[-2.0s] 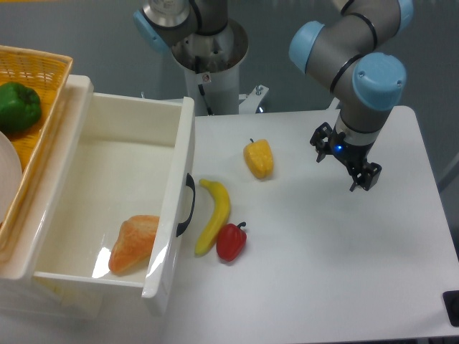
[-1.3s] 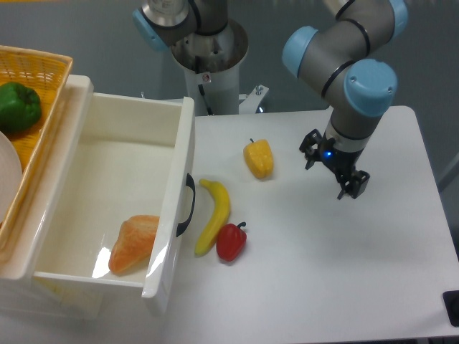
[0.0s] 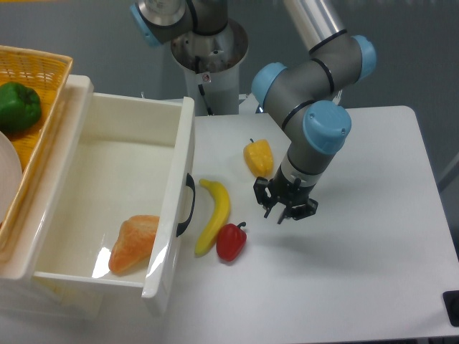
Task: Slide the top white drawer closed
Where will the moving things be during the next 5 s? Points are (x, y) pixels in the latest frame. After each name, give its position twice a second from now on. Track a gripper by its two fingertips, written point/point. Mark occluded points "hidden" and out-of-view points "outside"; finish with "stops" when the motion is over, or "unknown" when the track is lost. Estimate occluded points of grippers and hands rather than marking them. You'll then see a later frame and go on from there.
top white drawer: (117, 201) (117, 201) (117, 201) (117, 201) (117, 201) (116, 200) (115, 200) (111, 199) (103, 198) (93, 197) (82, 196)
golden bread pastry: (133, 243) (133, 243) (133, 243) (133, 243) (133, 243) (133, 243) (132, 242) (130, 241) (122, 240) (112, 239) (100, 238)
gripper: (279, 219)/(269, 215) (258, 223)/(258, 223) (236, 222)/(236, 222) (214, 207)/(214, 207) (203, 200)/(203, 200) (200, 197)/(200, 197) (196, 197)/(196, 197) (192, 195)/(192, 195) (185, 193)/(185, 193) (177, 192)/(177, 192) (165, 190)/(165, 190)

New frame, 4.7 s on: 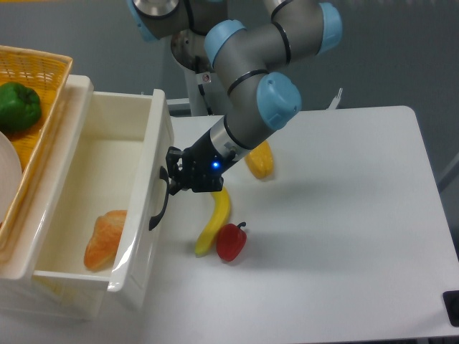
top white drawer: (90, 196) (78, 195) (67, 194) (57, 194) (47, 193) (39, 193) (32, 192) (28, 192) stops
golden bread pastry: (108, 239) (96, 237) (85, 236) (74, 235) (65, 234) (57, 234) hidden hidden hidden hidden hidden
gripper: (171, 191)/(171, 191) (160, 190)/(160, 190) (148, 187)/(148, 187) (138, 186)/(138, 186) (129, 184)/(129, 184) (118, 182)/(118, 182) (113, 181)/(113, 181) (107, 180)/(107, 180) (110, 184)/(107, 182) (134, 191)/(117, 181) (212, 183)/(171, 167)

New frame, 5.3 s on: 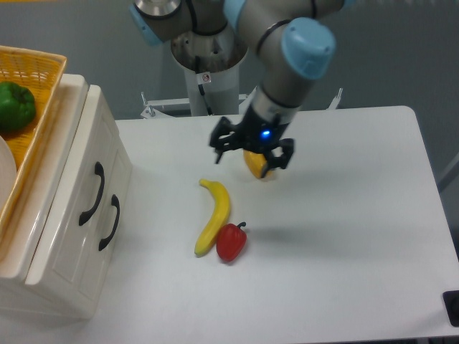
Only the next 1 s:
gripper: (262, 173)/(220, 161) (321, 163)/(280, 150) (358, 158)/(319, 141)

